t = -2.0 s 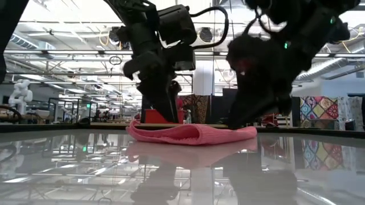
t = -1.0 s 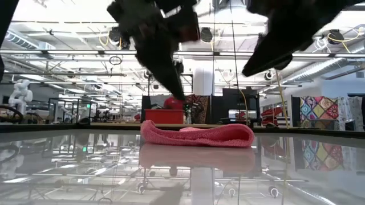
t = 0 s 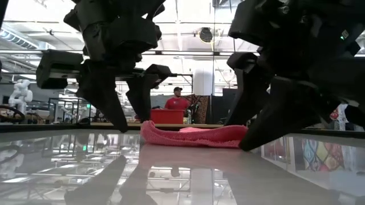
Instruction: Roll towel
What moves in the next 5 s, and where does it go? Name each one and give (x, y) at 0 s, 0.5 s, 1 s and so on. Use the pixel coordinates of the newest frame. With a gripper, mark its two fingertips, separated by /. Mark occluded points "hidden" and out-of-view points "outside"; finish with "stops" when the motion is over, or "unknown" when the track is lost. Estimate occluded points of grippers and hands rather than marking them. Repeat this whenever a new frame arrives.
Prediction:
pink towel: (197, 136) (197, 136) (200, 137) (198, 134) (200, 133) (197, 133) (191, 132) (188, 131) (189, 131) (190, 133) (186, 133)
robot's left gripper: (149, 124)/(127, 129) (150, 132)/(128, 139) (164, 128)/(146, 136) (161, 142)/(144, 149) (154, 144)/(153, 144) (147, 144)/(146, 144) (138, 149)/(138, 148) (142, 148)/(142, 147) (149, 145)/(148, 144) (148, 145)/(148, 144) (139, 138)/(139, 136)
robot's right gripper: (241, 147)/(227, 131) (240, 147)/(235, 140) (233, 143)/(233, 143) (228, 125)/(228, 125) (246, 135)/(246, 135) (249, 142)/(249, 142) (243, 124)/(249, 129) (251, 107)/(248, 109) (242, 123)/(239, 119) (222, 138)/(222, 138) (227, 141)/(227, 142)

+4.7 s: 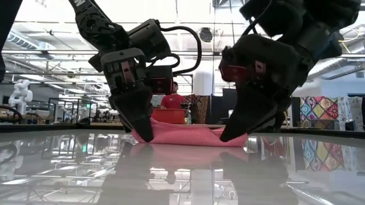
pink towel: (189, 134) (185, 133) (186, 132) (185, 132) (185, 133) (186, 135) (188, 135) (187, 133) (184, 130) (183, 126) (184, 122)
robot's left gripper: (145, 145)/(145, 144) (144, 128)/(141, 121) (152, 74)/(136, 66) (154, 110)/(136, 116) (157, 120)/(139, 124) (153, 139)/(135, 146) (148, 143)/(146, 144) (149, 138)/(149, 138) (153, 125)/(153, 125) (157, 111)/(157, 111) (159, 106)/(159, 106)
robot's right gripper: (225, 141)/(225, 141) (226, 140)/(227, 141) (226, 139)/(226, 140) (223, 139)/(224, 139) (222, 139)/(222, 139) (216, 134)/(216, 135) (223, 126)/(225, 130) (231, 80)/(225, 87) (234, 118)/(224, 111) (226, 142)/(220, 132) (219, 127)/(219, 121)

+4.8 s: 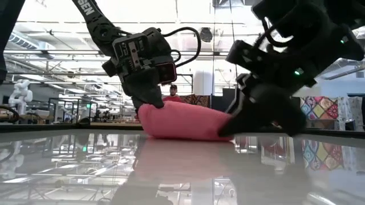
pink towel: (184, 122) (182, 121) (182, 120) (182, 119) (179, 120) (174, 121) (166, 127) (169, 132) (169, 135) (170, 130) (168, 131)
robot's left gripper: (161, 107)/(161, 106) (158, 105)/(158, 105) (155, 102)/(155, 102) (154, 99)/(153, 98) (156, 98)/(156, 98) (150, 100)/(150, 100) (121, 119)/(121, 119) (124, 127)/(124, 127) (118, 145)/(118, 144) stops
robot's right gripper: (219, 132)/(219, 126) (222, 130)/(220, 120) (222, 122)/(220, 112) (218, 117)/(217, 105) (226, 131)/(223, 121) (213, 133)/(213, 133) (210, 120)/(210, 120) (225, 137)/(225, 137) (221, 135)/(223, 143) (229, 105)/(222, 110) (230, 103)/(217, 95)

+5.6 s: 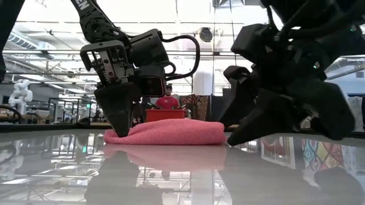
pink towel: (167, 133) (167, 131) (171, 131) (175, 130) (180, 130) (180, 130) (185, 130) (195, 129) (203, 126) (205, 121) (203, 127)
robot's left gripper: (118, 144)/(118, 144) (122, 141)/(121, 141) (132, 135)/(131, 131) (147, 91)/(135, 74) (136, 115)/(116, 118) (122, 108)/(96, 118) (124, 128)/(99, 140) (148, 125)/(132, 137) (149, 132)/(145, 135) (133, 143)/(132, 143) (140, 129)/(140, 129)
robot's right gripper: (228, 140)/(216, 128) (217, 140)/(212, 134) (217, 139)/(217, 139) (227, 143)/(227, 143) (229, 138)/(229, 138) (228, 139)/(228, 139) (227, 139)/(227, 139) (226, 135)/(226, 135) (226, 129)/(226, 129) (249, 97)/(248, 104) (256, 111)/(257, 118)

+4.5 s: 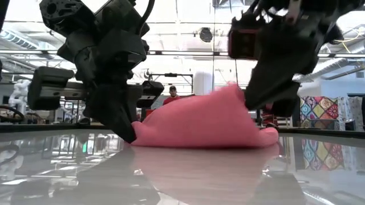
pink towel: (205, 121) (203, 127) (208, 122) (204, 122) (200, 121) (200, 122) (201, 127) (203, 126) (202, 129) stops
robot's left gripper: (133, 143)/(132, 143) (140, 129)/(140, 129) (152, 108)/(152, 108) (143, 107)/(143, 107) (143, 106)/(143, 106) (146, 105)/(145, 105) (164, 108)/(139, 98) (168, 102)/(146, 95) (193, 78)/(176, 69) (164, 121)/(134, 103) (165, 132)/(151, 127)
robot's right gripper: (249, 97)/(248, 104) (256, 111)/(257, 118) (241, 148)/(241, 149) (234, 121)/(233, 124) (247, 70)/(234, 82) (252, 132)/(241, 133) (252, 143)/(246, 141) (251, 143)/(248, 143) (253, 145)/(250, 144) stops

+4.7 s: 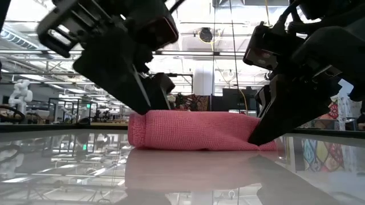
pink towel: (202, 131) (205, 131) (208, 130) (210, 130) (210, 128) (210, 129) (209, 131) (212, 131) (217, 129) (222, 131) (225, 128)
robot's left gripper: (170, 122)/(145, 109) (165, 133)/(158, 130) (158, 126)/(158, 125) (152, 129)/(152, 129) (152, 133)/(152, 132) (157, 130)/(157, 129) (159, 136)/(159, 135) (184, 103)/(176, 86) (183, 99)/(158, 100) (182, 136)/(153, 145) (172, 127)/(170, 126)
robot's right gripper: (253, 146)/(251, 146) (253, 146)/(252, 146) (273, 147)/(269, 150) (261, 140)/(260, 146) (285, 79)/(258, 97) (279, 102)/(254, 101) (268, 149)/(255, 142) (266, 147)/(265, 147) (273, 146)/(273, 146) (276, 147)/(276, 147) (289, 136)/(287, 136)

